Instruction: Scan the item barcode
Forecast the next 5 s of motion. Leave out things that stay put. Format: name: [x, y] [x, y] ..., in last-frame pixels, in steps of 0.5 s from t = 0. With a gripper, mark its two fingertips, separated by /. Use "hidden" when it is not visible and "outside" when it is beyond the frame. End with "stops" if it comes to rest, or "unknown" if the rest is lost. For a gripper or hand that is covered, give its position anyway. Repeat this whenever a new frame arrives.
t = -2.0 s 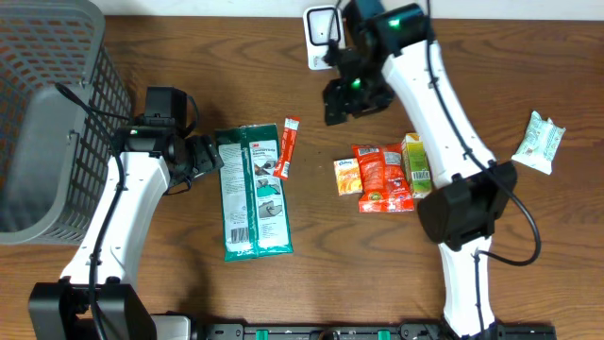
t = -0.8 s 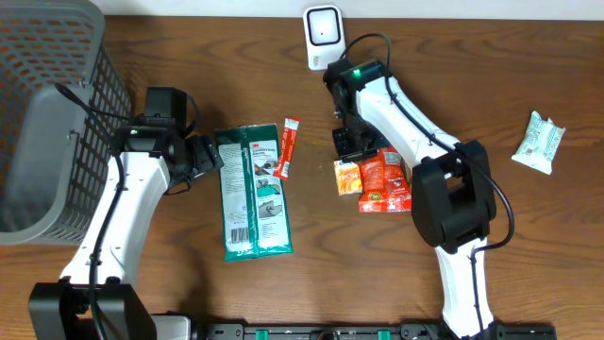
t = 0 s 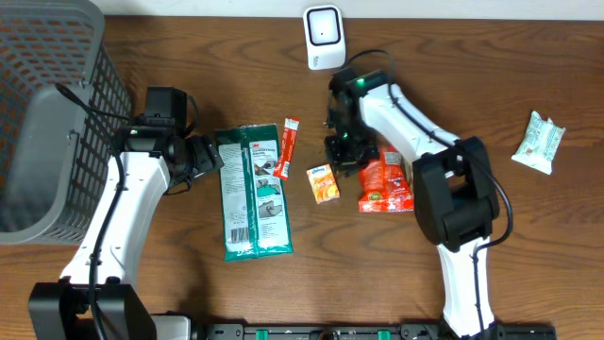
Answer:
small orange packet: [323, 183] [323, 183] [323, 183] [323, 183] [323, 183] [323, 183] [327, 185] [331, 170] [332, 164] [344, 175] [346, 175]
robot's right gripper: [335, 174]/[347, 173] [331, 160]/[354, 159] [329, 163]/[341, 161] [323, 181]/[333, 178] [325, 185]/[334, 182] [324, 185]/[332, 182] [332, 184]/[332, 184] [338, 169]/[338, 169] [339, 166]/[339, 166] [354, 175]/[354, 175] [354, 175]/[354, 175]

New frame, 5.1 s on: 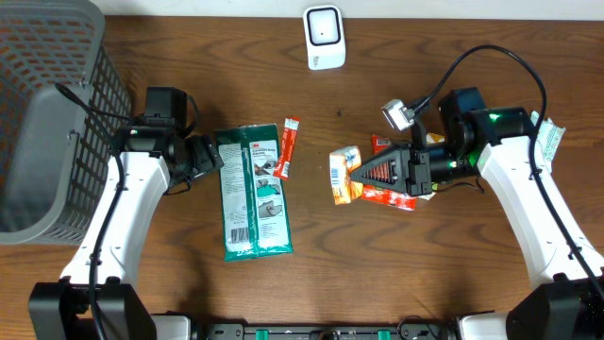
small orange packet: [346, 175] [347, 164] hidden hidden hidden hidden [332, 20] [332, 27] hidden hidden [511, 110]
robot's right gripper: [353, 172]/[353, 172] [357, 162]/[357, 162] [379, 154]/[379, 154] [421, 72]/[421, 72] [370, 8]/[370, 8] [341, 15]/[341, 15] [336, 18]/[336, 18] [335, 26]/[335, 26] [349, 22]/[349, 22] [460, 30]/[460, 30] [517, 123]/[517, 123]

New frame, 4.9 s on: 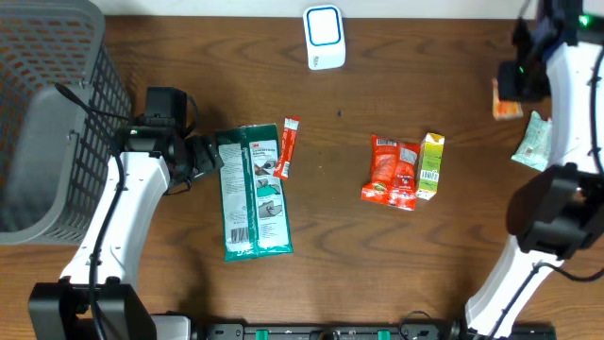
small orange packet: [508, 98] [522, 159] [517, 165] [517, 165] hidden hidden [517, 165] stops
red snack bag: [391, 173] [391, 173] [391, 173] [391, 173] [391, 173] [385, 175] [369, 181] [362, 183] stops
robot's right gripper: [514, 104]/[514, 104] [501, 139]/[538, 150] [482, 130]/[506, 143] [430, 124]/[441, 131] [389, 144]/[389, 144] [402, 153]/[402, 153] [364, 159]/[365, 159] [336, 164]/[344, 163] [355, 183]/[371, 182] [352, 186]/[394, 187] [352, 177]/[392, 190]

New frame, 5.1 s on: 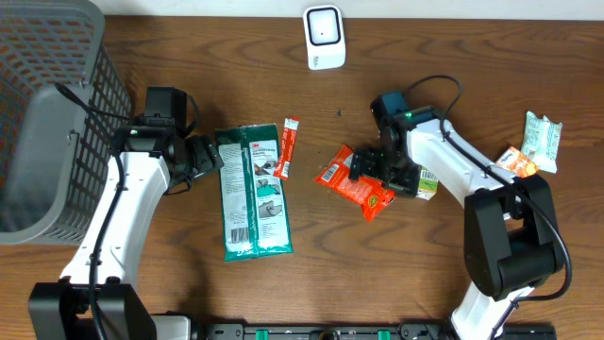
red snack bag: [358, 183] [353, 180] [350, 178] [350, 180] [358, 181] [360, 169] [347, 158] [368, 88] [345, 19] hidden [316, 3]
robot's right gripper: [354, 181]/[393, 195] [354, 183]/[382, 197] [364, 185]/[365, 185] [360, 183]/[371, 186] [368, 186]/[376, 188] [370, 172]/[371, 172] [363, 155]/[364, 155] [389, 96]/[390, 95] outside outside outside

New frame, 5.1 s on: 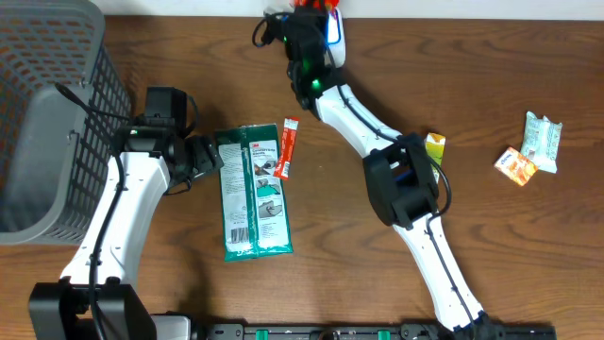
small orange packet: [517, 165] [517, 165] [517, 165] [517, 165] [517, 165] [517, 165] [517, 165] [517, 165] hidden hidden [514, 178]
red snack bag: [316, 3] [317, 4] [319, 11] [316, 23] [313, 17] [317, 9] [327, 8] hidden [444, 71] [477, 101] [509, 131]
robot's right gripper: [319, 2]/[319, 1] [321, 1]/[321, 0] [320, 17]/[320, 16] [315, 35]/[315, 34] [312, 13]/[312, 12] [315, 11]/[315, 10] outside [390, 5]/[391, 5] [482, 81]/[484, 81] [521, 132]/[522, 132] [521, 137]/[562, 152]

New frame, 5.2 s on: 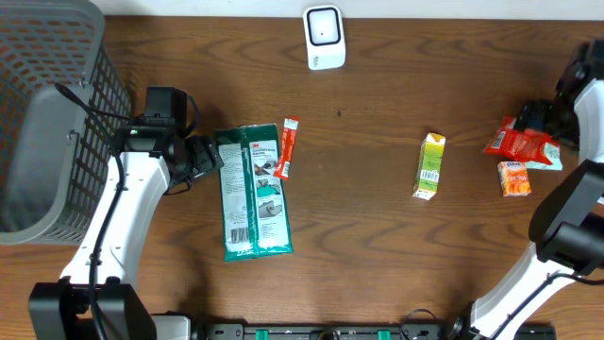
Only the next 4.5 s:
green and yellow carton: [429, 166] [429, 166] [429, 166] [428, 166] [423, 166] [419, 166] [408, 164] [390, 162] [384, 161] [384, 161]
robot's right gripper: [525, 127]/[571, 144] [499, 90]/[538, 113] [431, 130]/[464, 145] [413, 145]/[450, 155] [412, 153]/[442, 164] [405, 156]/[429, 165] [397, 158]/[417, 163] [367, 159]/[388, 162] [369, 149]/[392, 151] [373, 138]/[397, 142]

